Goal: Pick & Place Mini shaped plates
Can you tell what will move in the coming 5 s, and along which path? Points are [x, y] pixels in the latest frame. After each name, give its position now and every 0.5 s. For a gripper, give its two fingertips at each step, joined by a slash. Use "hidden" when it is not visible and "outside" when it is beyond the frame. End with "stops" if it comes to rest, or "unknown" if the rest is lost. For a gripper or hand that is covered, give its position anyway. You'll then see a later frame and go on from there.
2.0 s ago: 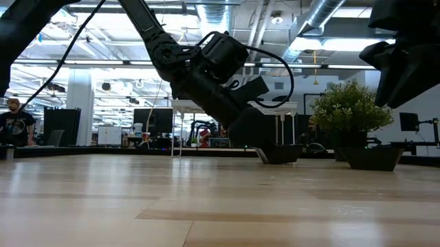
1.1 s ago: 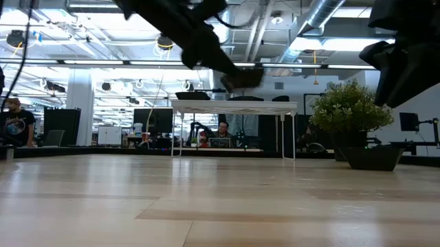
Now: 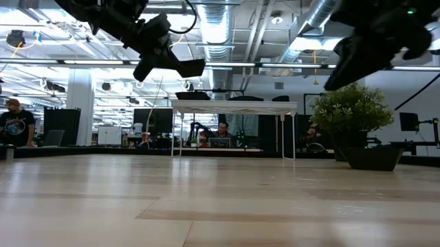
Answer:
small black square dish: [190, 69] [191, 76] [191, 77] [192, 78] [192, 82] [193, 93] stops
robot's left gripper: [182, 75]/[182, 76] [181, 83]/[181, 83] [184, 87]/[184, 87] [184, 87]/[184, 87] [184, 86]/[184, 87] [185, 83]/[183, 89] [184, 80]/[184, 85] [182, 104]/[182, 105] [186, 49]/[181, 46] [188, 38]/[184, 33] [188, 38]/[185, 33]
robot's right gripper: [331, 88]/[327, 88] [313, 82]/[312, 83] [313, 82]/[312, 83] [313, 82]/[312, 83] [313, 82]/[312, 83] [313, 82]/[312, 83] [328, 97]/[325, 99] [369, 121]/[363, 122] [398, 64]/[391, 67] [392, 102]/[388, 100] [392, 127]/[394, 126]

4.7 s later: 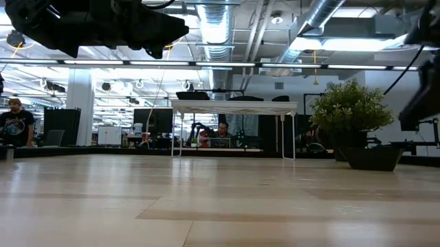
small black square dish: [371, 158] [371, 158] [371, 158] [370, 158] [357, 158] [338, 159] [333, 159] [333, 159] [333, 159] [321, 159] [261, 155]
robot's left gripper: [188, 38]/[184, 33] [188, 38]/[185, 34] [187, 40]/[184, 36] [187, 40]/[184, 35] [188, 40]/[184, 35] [188, 40]/[184, 35] [187, 40]/[184, 35] [187, 40]/[184, 36] [187, 40]/[183, 36] [187, 41]/[183, 36] [192, 54]/[188, 50]
robot's right gripper: [404, 119]/[401, 117] [382, 123]/[388, 123] [375, 137]/[382, 135] [365, 144]/[371, 142] [364, 156]/[369, 154] [332, 145]/[335, 146] [324, 133]/[324, 133] [382, 136]/[381, 134] [385, 163]/[380, 157] [354, 170]/[348, 163] [298, 148]/[295, 145]

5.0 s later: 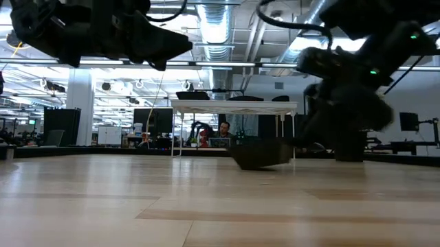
small black square dish: [261, 155] [256, 156] [251, 157] [250, 157] [250, 157] [244, 157] [232, 156] [227, 156] stops
robot's left gripper: [192, 54]/[188, 50] [209, 70]/[209, 68] [216, 78]/[216, 76] [217, 94]/[214, 95] [217, 92]/[214, 92] [204, 116]/[203, 117] [202, 119]/[200, 119] [209, 108]/[207, 109] [217, 108]/[219, 104] [211, 137]/[216, 135] [208, 146]/[213, 143]
robot's right gripper: [298, 148]/[295, 145] [283, 140]/[282, 138] [286, 131]/[283, 127] [310, 140]/[304, 135] [308, 135]/[301, 133] [300, 171]/[291, 168] [257, 148]/[253, 145] [250, 137]/[248, 134] [286, 111]/[284, 109] [300, 103]/[298, 101] [298, 99]/[296, 98]

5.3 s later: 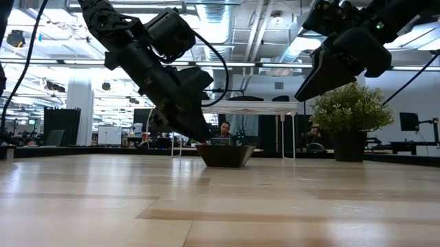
small black square dish: [225, 156] [225, 156] [225, 156] [225, 156] [224, 156] [222, 156] [218, 150] [208, 122] [198, 93] [192, 79] [194, 86]
robot's left gripper: [204, 148]/[210, 145] [202, 153]/[211, 150] [203, 155]/[213, 150] [207, 164]/[217, 160] [210, 162]/[217, 159] [217, 157]/[218, 156] [220, 151]/[220, 151] [207, 65]/[207, 64] [177, 65]/[177, 65] [187, 84]/[187, 84] [187, 88]/[189, 87]
robot's right gripper: [298, 99]/[296, 98] [298, 99]/[296, 98] [298, 99]/[296, 98] [299, 99]/[297, 98] [299, 100]/[297, 98] [299, 100]/[297, 99] [305, 111]/[303, 109] stops

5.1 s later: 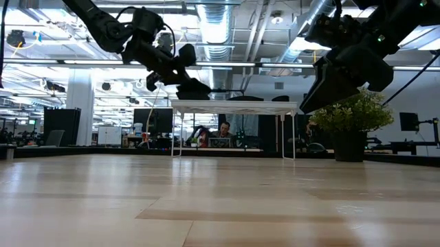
robot's left gripper: [187, 89]/[189, 87] [185, 87]/[191, 84] [180, 57]/[184, 57] [194, 54]/[197, 55] [196, 65]/[199, 66] [187, 74]/[189, 75] [183, 83]/[185, 84] [188, 85]/[190, 86] [170, 43]/[170, 41] [110, 23]/[106, 18] [90, 4]/outside
robot's right gripper: [303, 111]/[301, 109] [303, 111]/[301, 109] [303, 111]/[301, 109] [301, 112]/[299, 109] [299, 110]/[297, 107] [297, 107]/[296, 105] [297, 107]/[296, 105] [299, 106]/[297, 105] [292, 92]/[290, 90] [268, 58]/[266, 63] outside

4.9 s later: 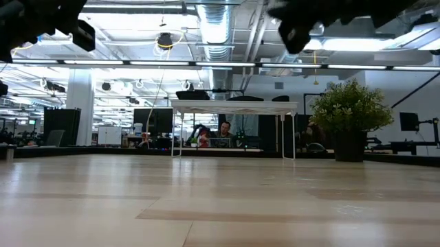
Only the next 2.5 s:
robot's left gripper: [90, 2]/outside [96, 9]/[91, 4] [102, 18]/[98, 14] [117, 49]/[115, 45] [121, 55]/[119, 52] [121, 53]/[119, 50]
robot's right gripper: [274, 2]/[267, 14] outside [380, 10]/[368, 20] [357, 49]/[349, 56] stops

